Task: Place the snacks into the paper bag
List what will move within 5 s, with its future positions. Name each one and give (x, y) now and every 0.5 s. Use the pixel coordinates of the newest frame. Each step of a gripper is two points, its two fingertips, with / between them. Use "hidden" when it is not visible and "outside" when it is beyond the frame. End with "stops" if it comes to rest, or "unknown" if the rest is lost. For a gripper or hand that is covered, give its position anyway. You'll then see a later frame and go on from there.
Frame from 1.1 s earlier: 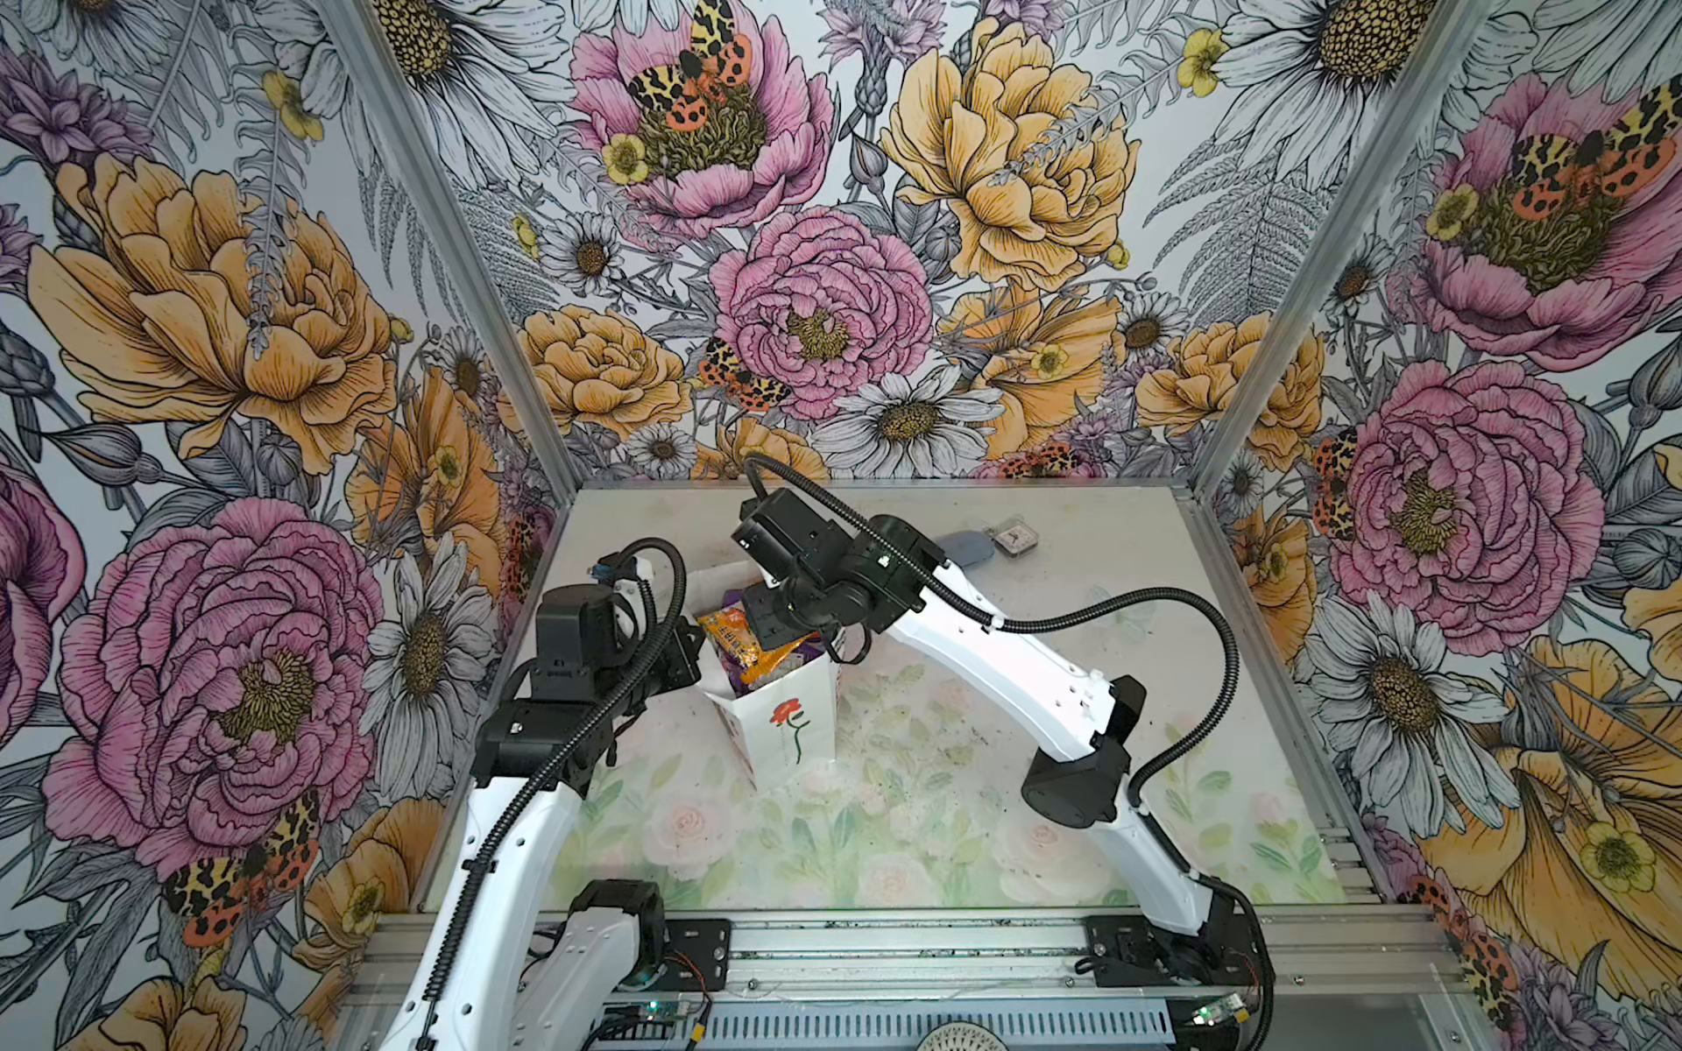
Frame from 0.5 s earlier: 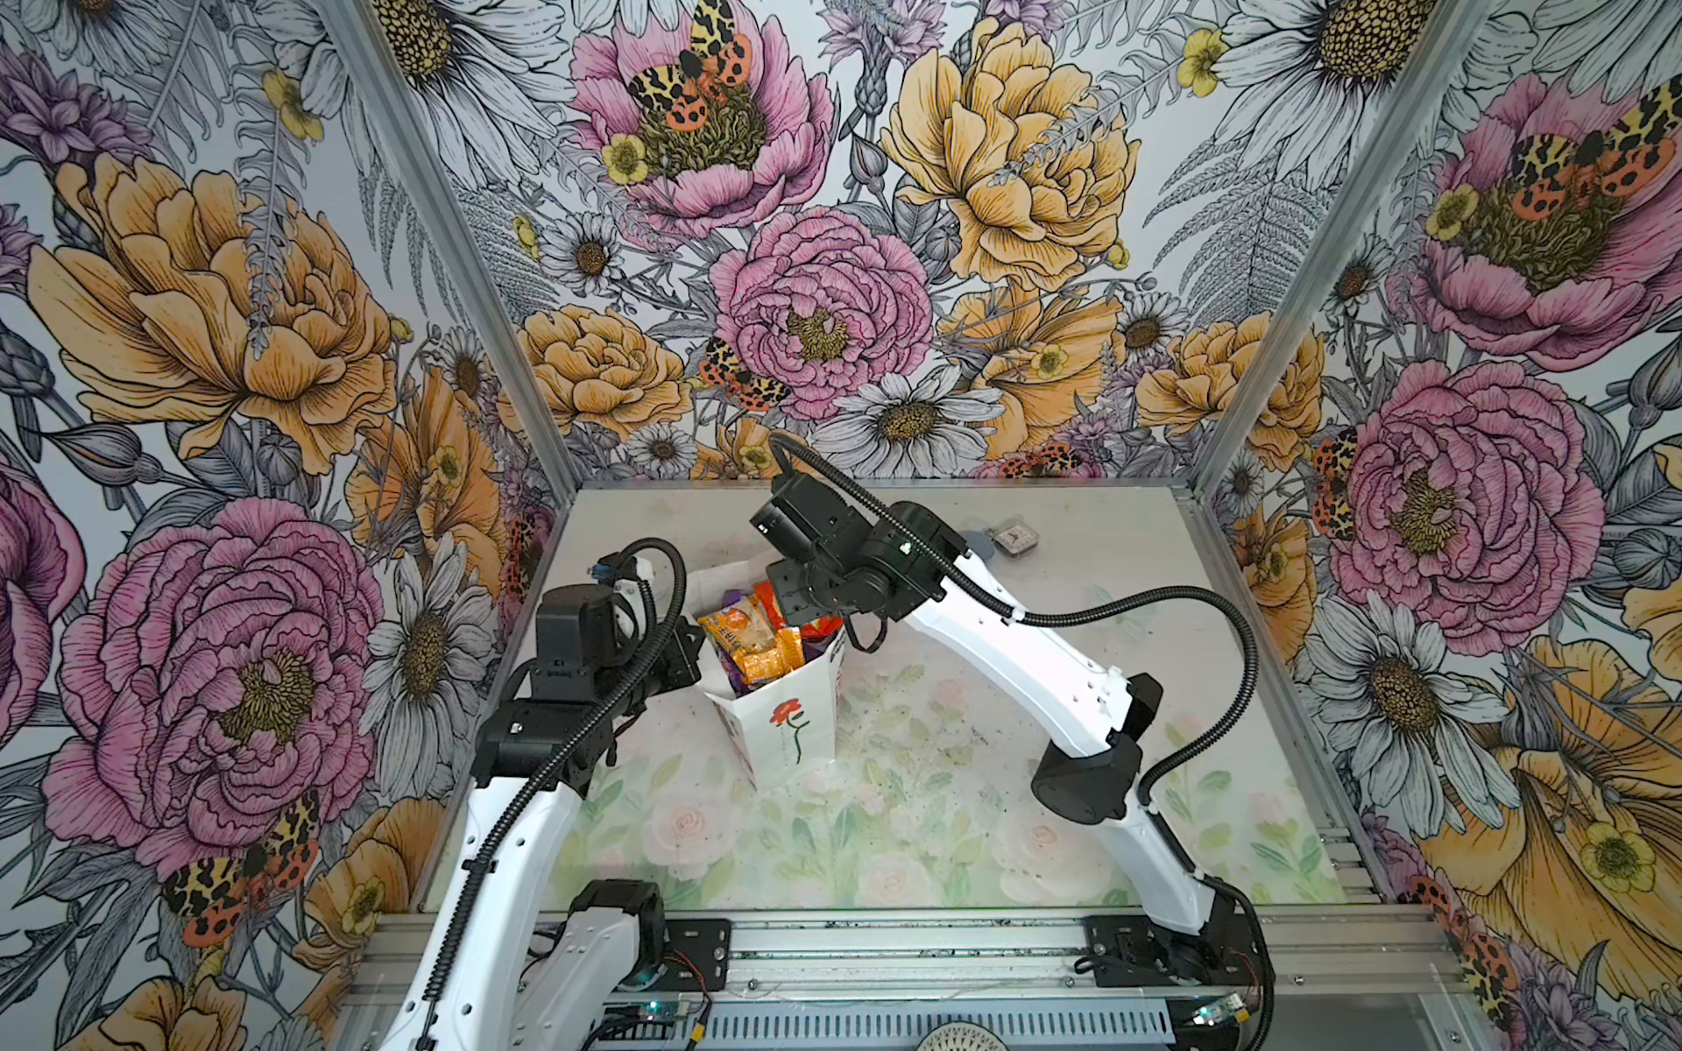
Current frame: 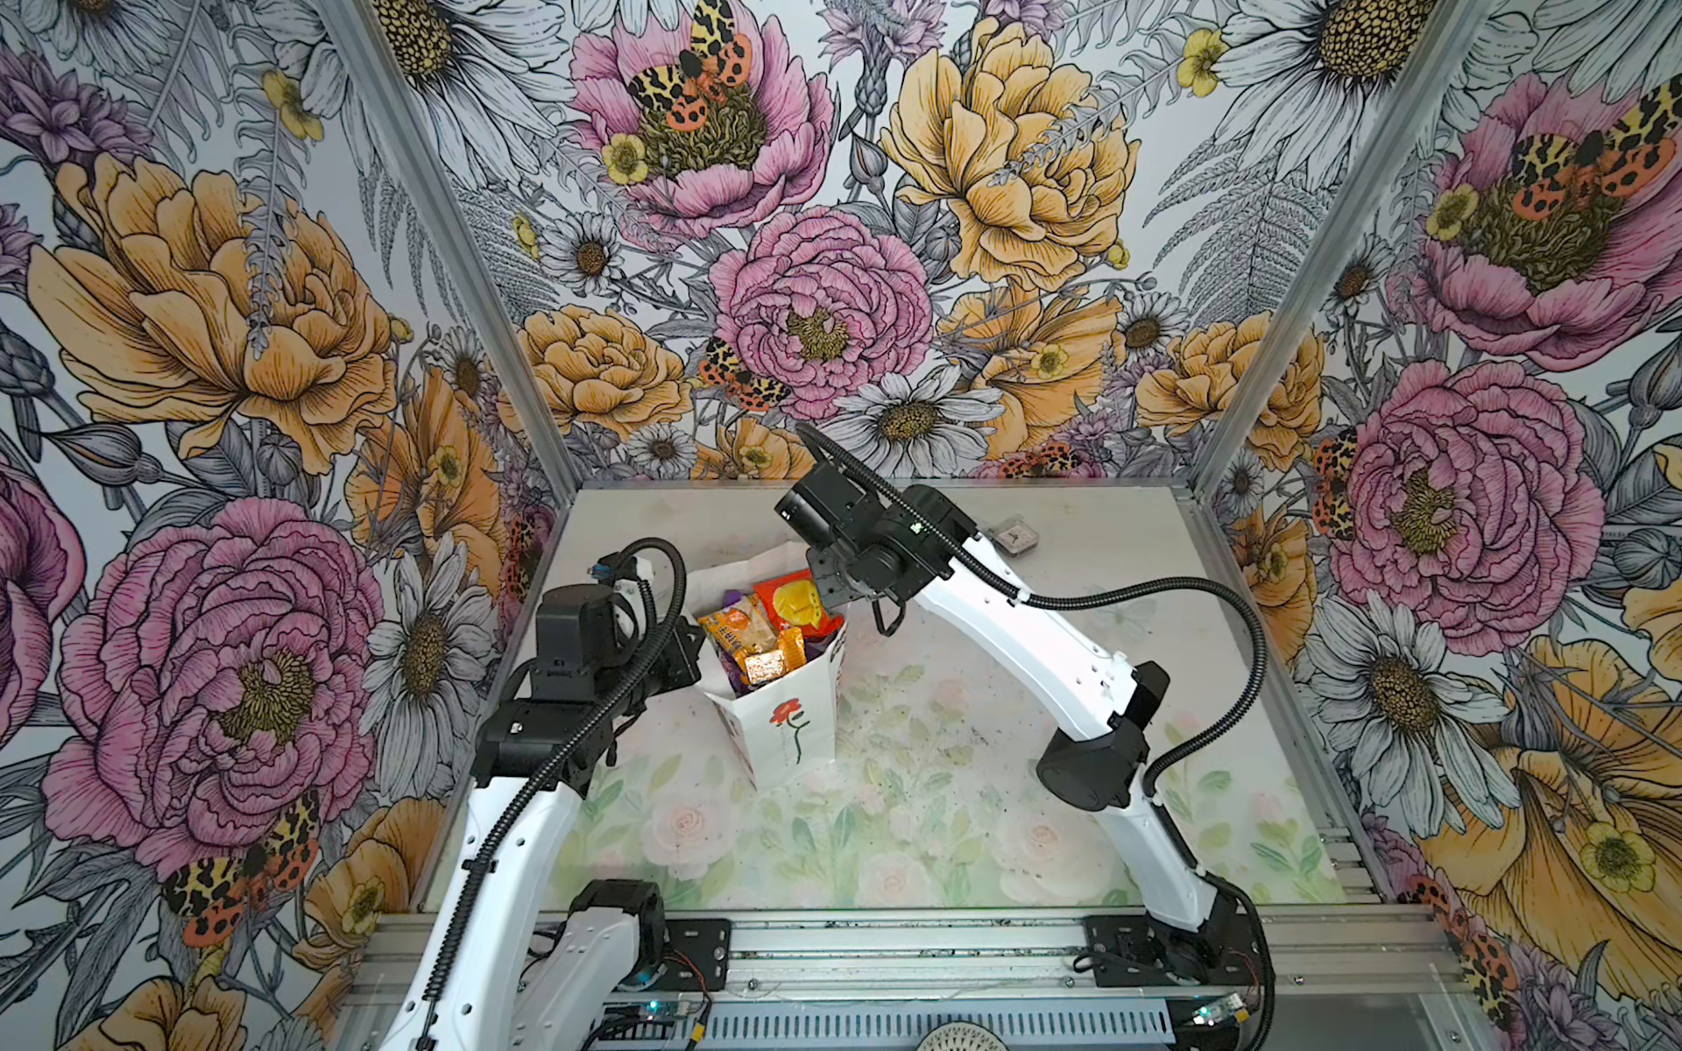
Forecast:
white paper bag with rose print: (773, 675) (773, 675) (805, 665) (910, 648) stops
small orange snack packet: (773, 660) (773, 660) (807, 655) (905, 644) stops
robot's left gripper: (701, 633)/(701, 633) (704, 632)/(704, 632) (744, 617)/(744, 617) (843, 606)/(843, 606) (859, 583)/(879, 580) (832, 569)/(891, 564) (788, 541)/(863, 537) (556, 631)/(630, 585) (583, 697)/(649, 658) (612, 635)/(678, 621) (624, 612)/(688, 603)
robot's right gripper: (831, 571)/(871, 557) (834, 580)/(848, 575) (856, 585)/(857, 584) (984, 590)/(985, 590) (989, 593)/(991, 593) (971, 574)/(995, 576) (959, 557)/(993, 560) (1111, 556)/(1170, 567) (1172, 636)/(1258, 669) (1142, 649)/(1216, 673) (1115, 623)/(1183, 637)

